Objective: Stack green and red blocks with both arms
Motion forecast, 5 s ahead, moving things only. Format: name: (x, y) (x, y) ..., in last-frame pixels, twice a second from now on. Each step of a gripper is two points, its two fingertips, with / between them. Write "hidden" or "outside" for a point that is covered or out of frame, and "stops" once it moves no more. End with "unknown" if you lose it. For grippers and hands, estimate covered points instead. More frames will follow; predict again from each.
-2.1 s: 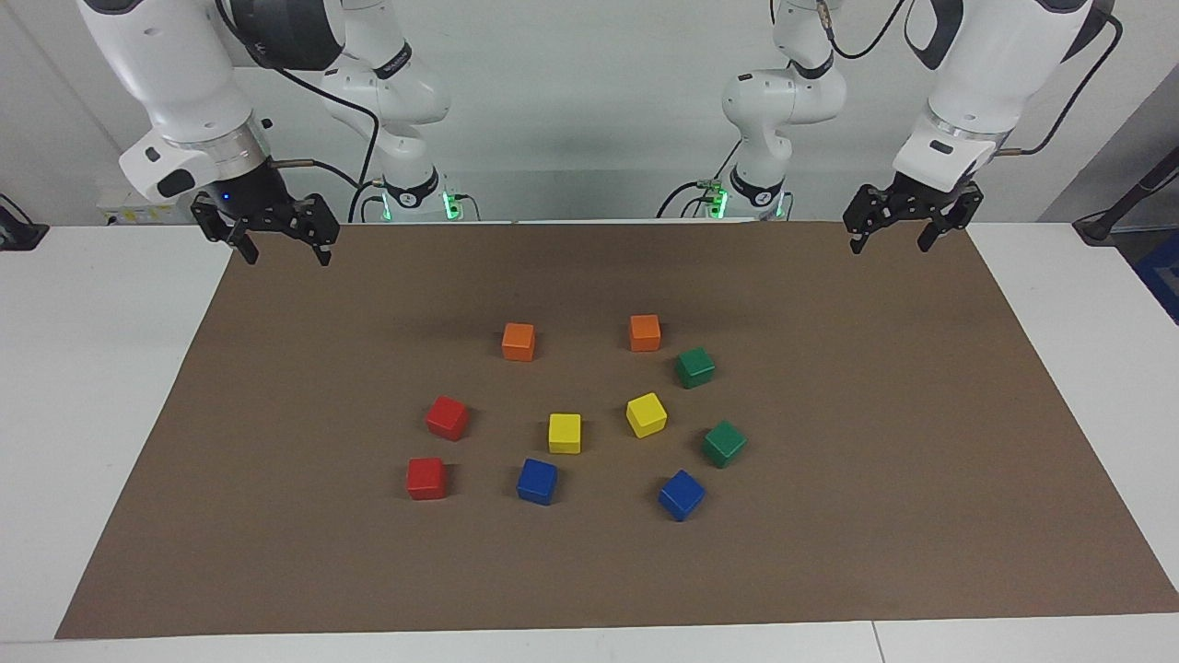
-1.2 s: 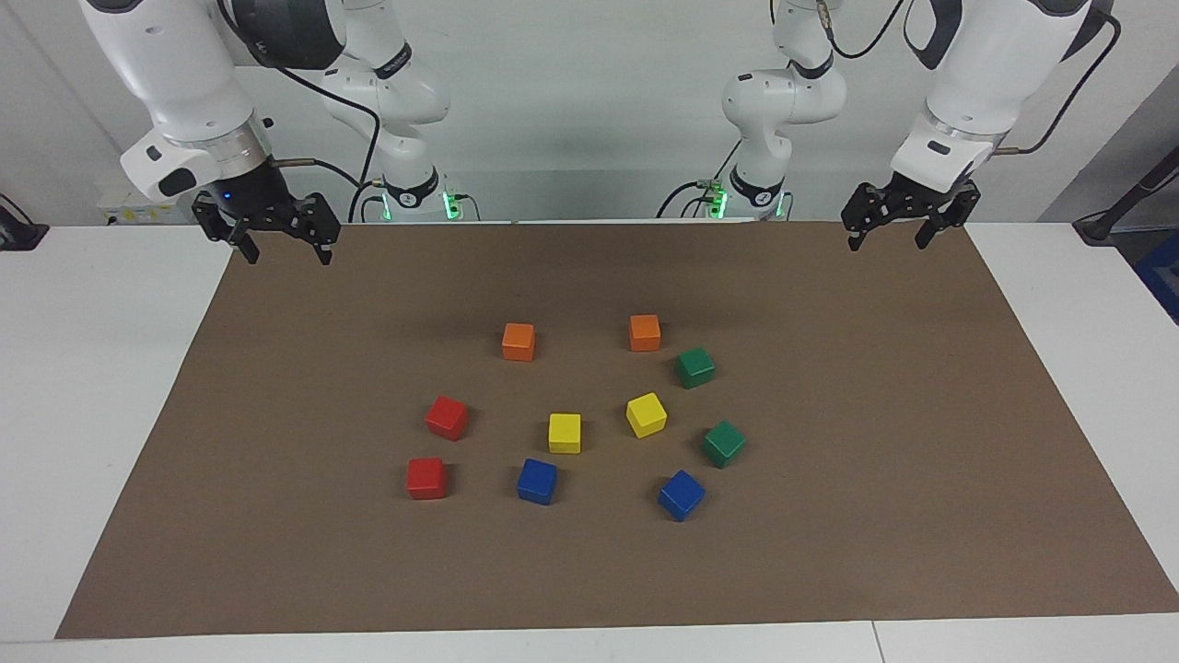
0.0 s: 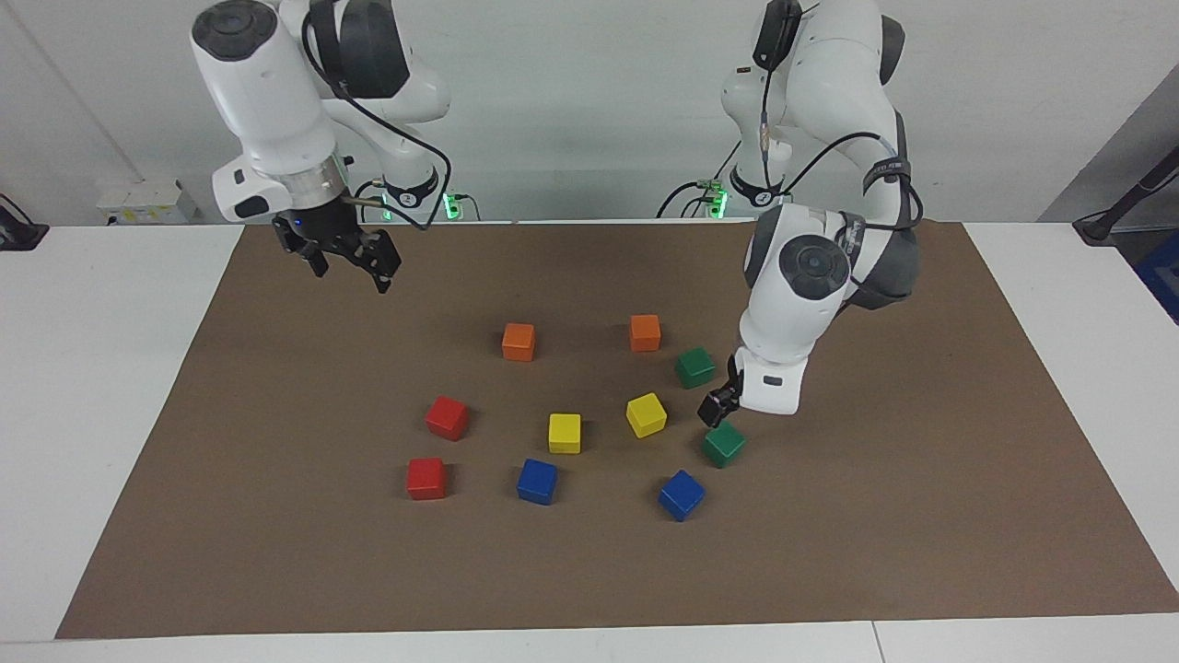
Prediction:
red block: (448, 418) (448, 418) (448, 418) (448, 418) (446, 420) (445, 420) (429, 418) (374, 417) (331, 422) (320, 424) (319, 425)
green block: (724, 442) (724, 442) (724, 442) (726, 444) (771, 405) (844, 357) (857, 358) (852, 369) (846, 373) stops
robot's left gripper: (715, 430)/(756, 399) (724, 460)/(763, 429) (715, 465)/(752, 436) (716, 459)/(740, 436) (750, 421)/(773, 403) (833, 359)/(862, 353) (848, 365)/(876, 363) (839, 373)/(867, 371) (835, 378)/(861, 374) (829, 379)/(858, 375) (820, 379)/(866, 370)
robot's right gripper: (336, 281)/(391, 297) (382, 350)/(426, 375) (418, 386)/(462, 407) (423, 399)/(467, 419) (424, 405)/(467, 424) (427, 409)/(461, 425) (431, 414)/(456, 425) (353, 415)/(383, 419) (311, 422)/(341, 424) (307, 422)/(337, 425) (293, 419)/(346, 423)

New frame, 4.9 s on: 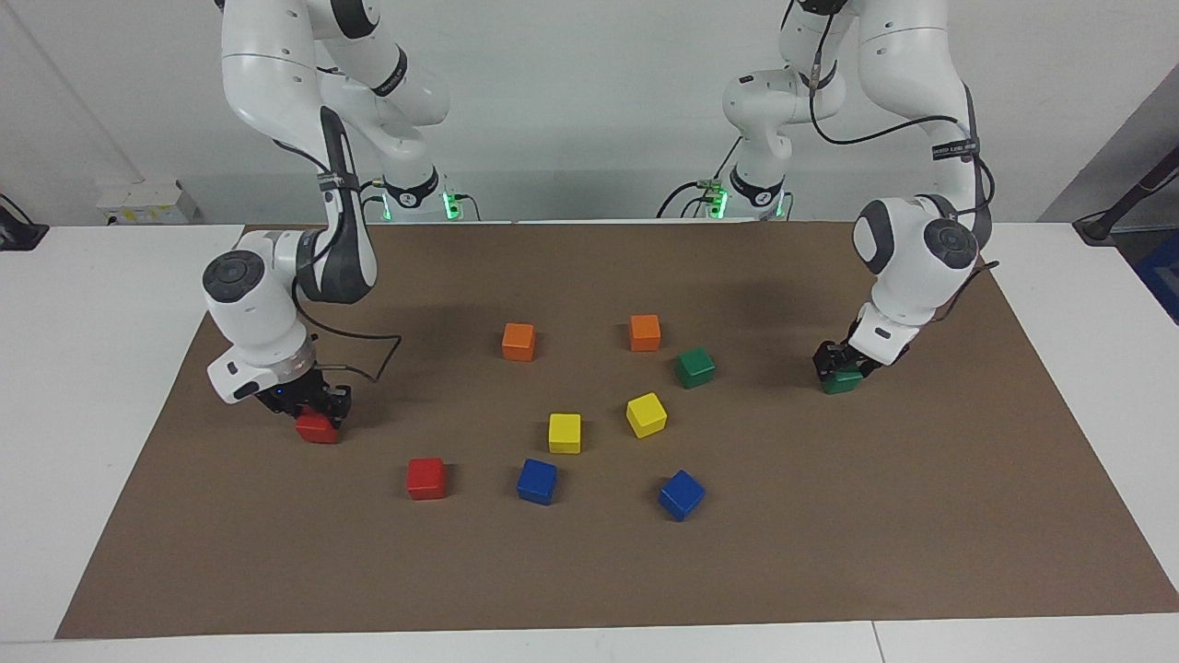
red block: (426, 479) (426, 479) (426, 479) (426, 479) (426, 479) (425, 480) (422, 481) (397, 472) (333, 441) (305, 418) (307, 417)
green block: (695, 367) (695, 367) (695, 367) (695, 367) (695, 367) (698, 365) (745, 354) (830, 341) (864, 349) (864, 356) (859, 358)
robot's left gripper: (824, 378)/(869, 373) (748, 379)/(791, 361) (698, 378)/(737, 358) (678, 379)/(719, 362) (677, 380)/(720, 366) (685, 380)/(710, 372) (730, 359)/(755, 350) (821, 347)/(849, 342) (852, 360)/(879, 356) (850, 366)/(877, 362) (844, 368)/(871, 364)
robot's right gripper: (295, 419)/(343, 423) (319, 418)/(374, 423) (372, 441)/(429, 449) (400, 465)/(458, 470) (400, 477)/(456, 474) (395, 477)/(447, 473) (408, 479)/(439, 477) (398, 474)/(431, 471) (304, 433)/(340, 429) (282, 416)/(315, 410) (290, 415)/(323, 409)

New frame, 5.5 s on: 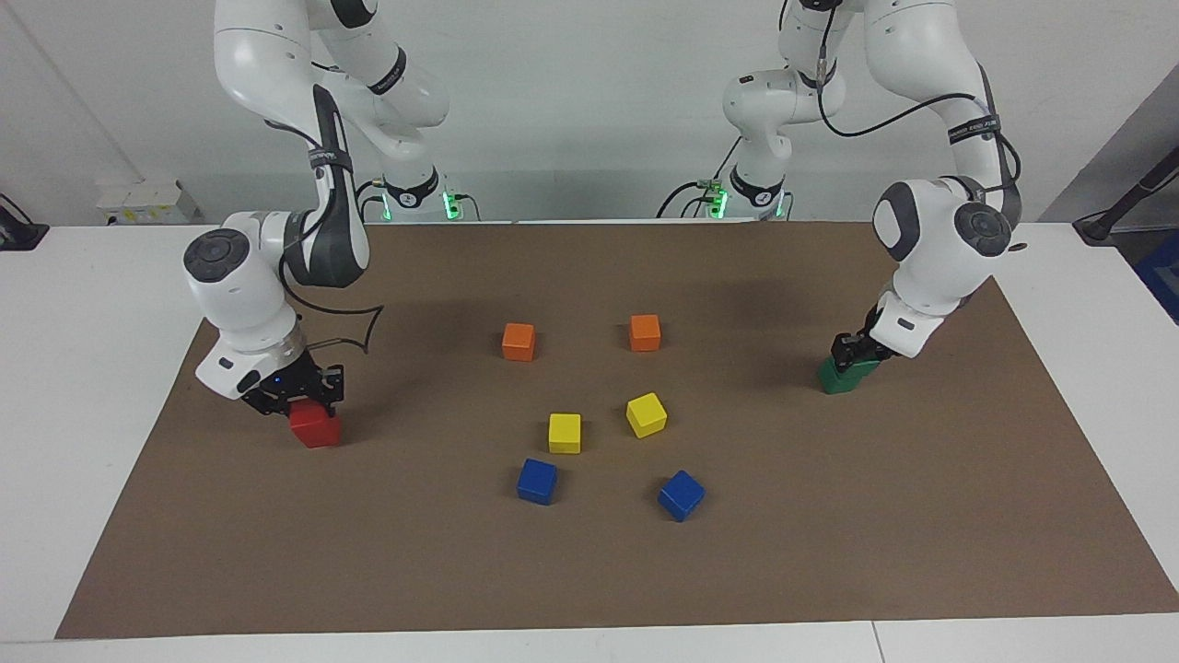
robot's left gripper: (843, 369)/(870, 365) (842, 369)/(869, 365) (836, 369)/(876, 363) (838, 362)/(885, 355) (863, 294)/(915, 287) (859, 266)/(912, 260) (858, 275)/(913, 270) (857, 268)/(912, 264) (866, 266)/(920, 261) stops
robot's right gripper: (297, 420)/(329, 414) (297, 423)/(330, 417) (294, 421)/(326, 416) (294, 420)/(328, 415) (281, 418)/(338, 409) (259, 379)/(323, 371) (240, 309)/(309, 303) (251, 266)/(319, 261) (245, 245)/(311, 241) (233, 250)/(302, 248) (231, 250)/(300, 248)

